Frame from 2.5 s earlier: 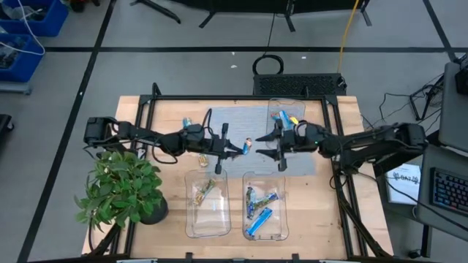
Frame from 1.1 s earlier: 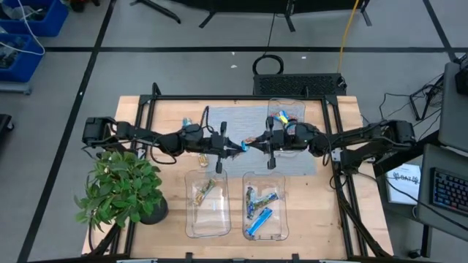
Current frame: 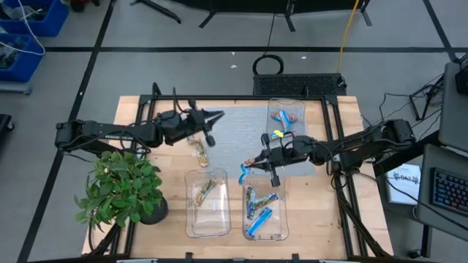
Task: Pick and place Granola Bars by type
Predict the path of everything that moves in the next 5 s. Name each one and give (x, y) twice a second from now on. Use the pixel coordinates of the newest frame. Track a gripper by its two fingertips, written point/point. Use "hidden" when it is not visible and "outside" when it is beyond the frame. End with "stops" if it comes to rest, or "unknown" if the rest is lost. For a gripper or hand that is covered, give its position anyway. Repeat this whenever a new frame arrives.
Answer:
blue and orange granola bar: (245, 170) (230, 189) (216, 203) (219, 197) (217, 196) stops
robot's left gripper: (224, 112)/(225, 114) (213, 93)/(215, 94) (214, 95)/(215, 96) (212, 101)/(213, 103) (212, 103)/(213, 105) (212, 103)/(213, 105) (210, 104)/(211, 106) (195, 106)/(196, 106) (191, 113)/(193, 114) (184, 127)/(192, 129) (182, 134)/(193, 135)
robot's right gripper: (245, 163)/(245, 163) (227, 192)/(227, 192) (213, 199)/(213, 199) (212, 188)/(211, 187) (214, 193)/(211, 185) (213, 193)/(210, 180) (218, 187)/(216, 174) (248, 161)/(249, 147) (265, 153)/(268, 139) stops

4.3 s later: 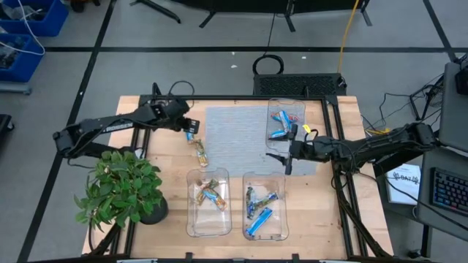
light blue and silver granola bar: (189, 131) (189, 131) (189, 131) hidden (206, 128) (209, 166) (208, 191) (207, 191) (209, 193) stops
potted green plant: (124, 190) (124, 190) (124, 190) (124, 190) (124, 190) (123, 194) (125, 205) (127, 199) (127, 193) (128, 188) (129, 188)
robot's left gripper: (188, 124)/(191, 124) (180, 131)/(192, 132) (183, 135)/(191, 136) (190, 127)/(190, 127) (204, 128)/(204, 128) (208, 173)/(208, 173) (204, 200)/(204, 200) (206, 195)/(206, 197) (208, 188)/(208, 193) (210, 160)/(211, 165) (195, 140)/(199, 142)

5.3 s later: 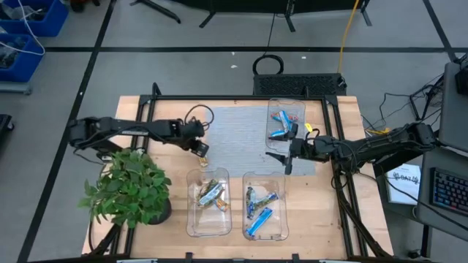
golden brown granola bar: (201, 153) (202, 153) (203, 153) (202, 153) (201, 153) (200, 154) (201, 170) (202, 185) (202, 195) stops
robot's left gripper: (195, 145)/(199, 147) (197, 142)/(204, 146) (197, 142)/(205, 146) (200, 144)/(205, 147) (203, 143)/(204, 143) (204, 146)/(204, 146) (203, 168)/(203, 168) (207, 183)/(207, 183) (207, 192)/(207, 193) (210, 188)/(211, 191) (200, 158)/(200, 163)
robot's right gripper: (266, 151)/(268, 138) (266, 151)/(268, 138) (266, 151)/(268, 138) (266, 151)/(268, 138) (266, 150)/(268, 137) (266, 149)/(269, 136) (266, 149)/(269, 136) (266, 148)/(269, 135) (266, 148)/(269, 135) (266, 148)/(269, 135) (278, 145)/(281, 132)

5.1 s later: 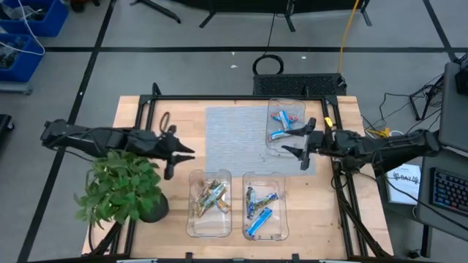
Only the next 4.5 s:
robot's left gripper: (196, 153)/(196, 158) (190, 151)/(190, 155) (186, 152)/(186, 156) (184, 151)/(184, 155) (180, 152)/(180, 156) stops
robot's right gripper: (282, 145)/(284, 131) (287, 144)/(290, 132) (289, 146)/(292, 133) (291, 146)/(295, 134) (293, 157)/(293, 144) (294, 157)/(294, 144) (294, 150)/(297, 138) stops

